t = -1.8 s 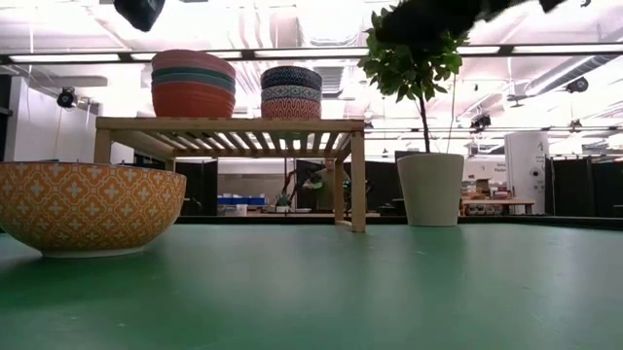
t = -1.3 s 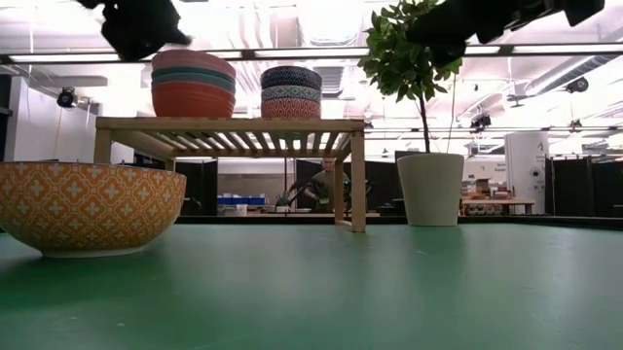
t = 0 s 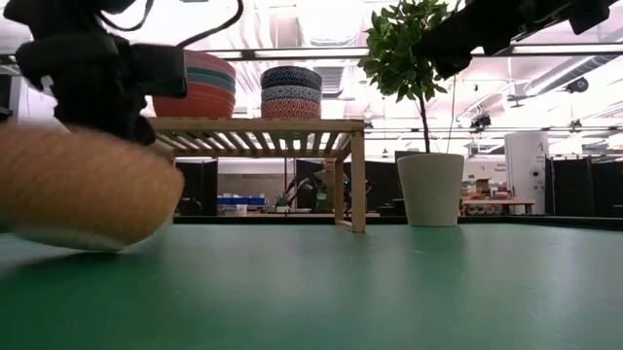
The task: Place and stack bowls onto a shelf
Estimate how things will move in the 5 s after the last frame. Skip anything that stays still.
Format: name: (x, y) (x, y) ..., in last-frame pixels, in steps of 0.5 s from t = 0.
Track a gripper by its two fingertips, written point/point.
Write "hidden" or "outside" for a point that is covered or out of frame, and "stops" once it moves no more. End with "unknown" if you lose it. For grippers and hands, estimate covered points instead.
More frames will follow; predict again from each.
orange patterned bowl: (83, 188) (75, 202) (112, 125) (218, 37) (270, 12) (284, 43) (290, 62) (289, 67) (284, 75) stops
robot's left gripper: (143, 191)/(138, 187) (136, 198)/(126, 194) (153, 150)/(152, 149) (230, 10)/(230, 10) (257, 11)/(257, 11) (268, 38)/(268, 38) (274, 58)/(274, 58) (273, 62)/(274, 62) (269, 76)/(270, 76) (277, 73)/(277, 73) (274, 75)/(275, 75)

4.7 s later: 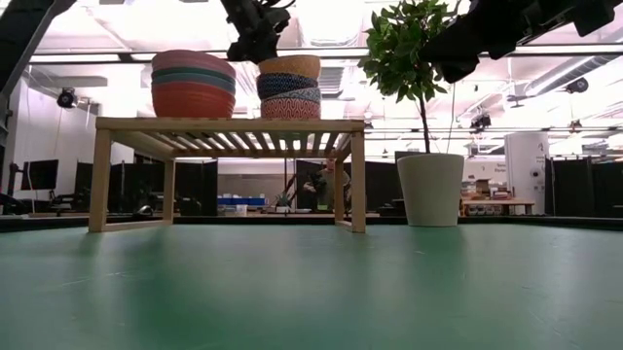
robot's left gripper: (277, 73)/(277, 73) (274, 75)/(276, 74) (272, 56)/(277, 52) (266, 21)/(266, 21) (252, 13)/(252, 13) (245, 50)/(245, 50) (250, 56)/(250, 56) (252, 59)/(252, 59) (259, 73)/(259, 73) (267, 80)/(267, 80) (267, 83)/(267, 83)
robot's right gripper: (414, 46)/(409, 50) (414, 46)/(409, 50) (412, 42)/(408, 47) (391, 29)/(390, 33) (350, 33)/(350, 33) (311, 55)/(311, 55) (308, 65)/(308, 65) (312, 68)/(312, 68) stops

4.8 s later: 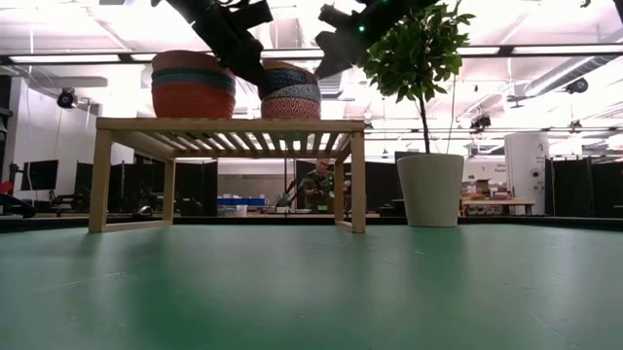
robot's left gripper: (269, 85)/(269, 85) (261, 71)/(261, 71) (266, 73)/(266, 73) (268, 76)/(268, 76) (255, 47)/(255, 47) (193, 18)/(193, 18) (167, 39)/(167, 39) (154, 46)/(154, 46) (154, 69)/(154, 69) (145, 61)/(145, 61) (149, 76)/(149, 76)
robot's right gripper: (313, 73)/(313, 73) (312, 57)/(312, 57) (312, 60)/(312, 60) (312, 68)/(312, 68) (311, 52)/(311, 52) (336, 62)/(336, 62) (393, 64)/(393, 64) (441, 48)/(441, 48) (486, 47)/(486, 47) (504, 75)/(504, 75) (498, 106)/(498, 106)

